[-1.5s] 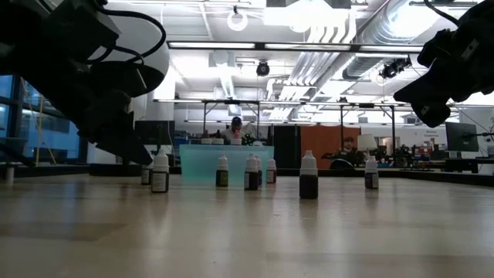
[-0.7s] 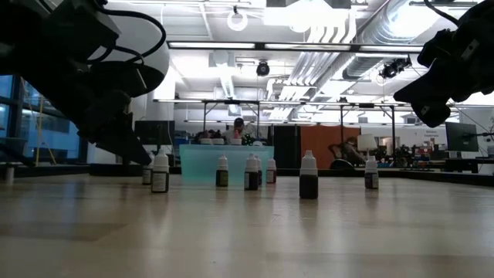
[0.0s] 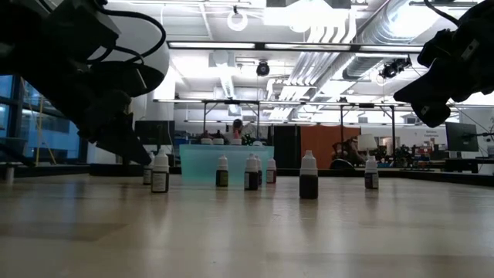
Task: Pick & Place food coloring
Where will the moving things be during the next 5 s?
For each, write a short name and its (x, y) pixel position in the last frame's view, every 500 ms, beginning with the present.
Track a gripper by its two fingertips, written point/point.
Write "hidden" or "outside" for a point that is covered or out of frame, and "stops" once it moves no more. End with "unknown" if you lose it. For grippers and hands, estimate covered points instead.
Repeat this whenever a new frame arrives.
small food coloring bottle: (149, 168) (148, 168) (148, 168) (147, 168) (148, 165) (149, 161) (171, 140) (198, 114) (225, 135) (226, 153) hidden
robot's left gripper: (149, 161)/(151, 161) (151, 158)/(156, 158) (153, 164)/(157, 163) (152, 164)/(156, 164) (152, 166)/(154, 165) (155, 161)/(156, 160) (178, 123)/(179, 122) (202, 112)/(204, 111) (223, 128)/(225, 128) (232, 144)/(235, 145) (223, 150)/(226, 151)

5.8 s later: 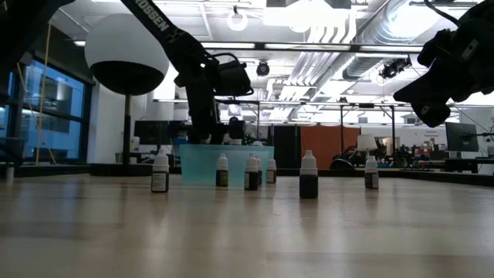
robot's left gripper: (209, 156)/(213, 156) (207, 157)/(215, 157) (208, 156)/(218, 157) (215, 154)/(225, 155) (220, 139)/(229, 139) (233, 110)/(242, 109) (198, 85)/(198, 82) (143, 87)/(141, 79) (141, 124)/(137, 119) (133, 146)/(128, 144) (132, 154)/(124, 152)

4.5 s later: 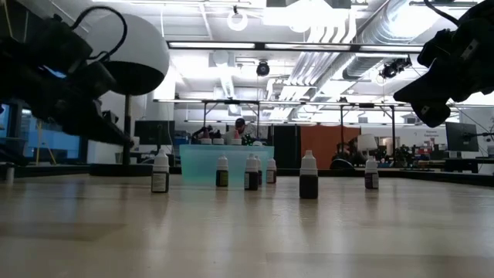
robot's left gripper: (133, 146)/(128, 144) (132, 154)/(124, 152) (144, 163)/(135, 162) (160, 164)/(152, 164) (164, 160)/(156, 159) (176, 161)/(168, 160) (171, 173)/(162, 172) (173, 170)/(166, 170) (171, 170)/(167, 171) (171, 170)/(168, 170) (175, 163)/(174, 162)

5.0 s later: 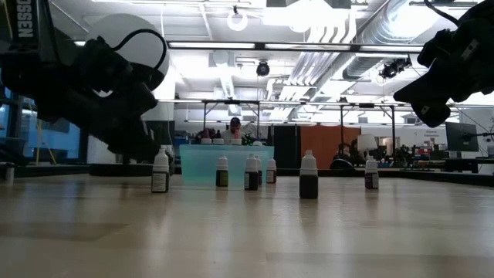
small food coloring bottle: (169, 161) (214, 119) (249, 87) (246, 96) (249, 120) (252, 145) hidden hidden hidden hidden hidden
robot's left gripper: (175, 163)/(174, 162) (207, 120)/(206, 116) (256, 91)/(258, 88) (245, 87)/(250, 86) (249, 122)/(254, 122) (249, 146)/(255, 146) (245, 157)/(251, 157) (246, 157)/(251, 157) (251, 157)/(259, 157) (251, 157)/(261, 158) (262, 144)/(271, 145)

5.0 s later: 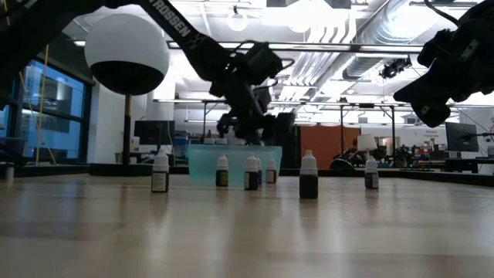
robot's left gripper: (262, 144)/(271, 145) (273, 120)/(282, 121) (273, 97)/(279, 96) (240, 24)/(243, 17) outside (125, 81)/(113, 67) (132, 126)/(121, 123) (145, 152)/(135, 154) (159, 163)/(152, 165) (169, 163)/(164, 164) (168, 165)/(162, 165)

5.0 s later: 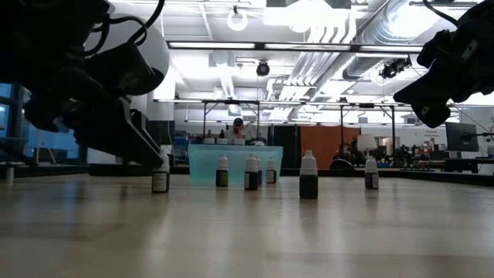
white-labeled food coloring bottle: (161, 171) (161, 171) (162, 171) (176, 152) (210, 104) (224, 88) (225, 94) (231, 130) (238, 145) hidden hidden
robot's left gripper: (168, 165)/(162, 165) (169, 163)/(164, 163) (168, 163)/(165, 163) (172, 157)/(171, 157) (210, 107)/(211, 105) (233, 56)/(235, 55) (224, 84)/(227, 83) (236, 129)/(239, 129) (242, 143)/(245, 143) (248, 148)/(252, 148) (241, 151)/(244, 151)

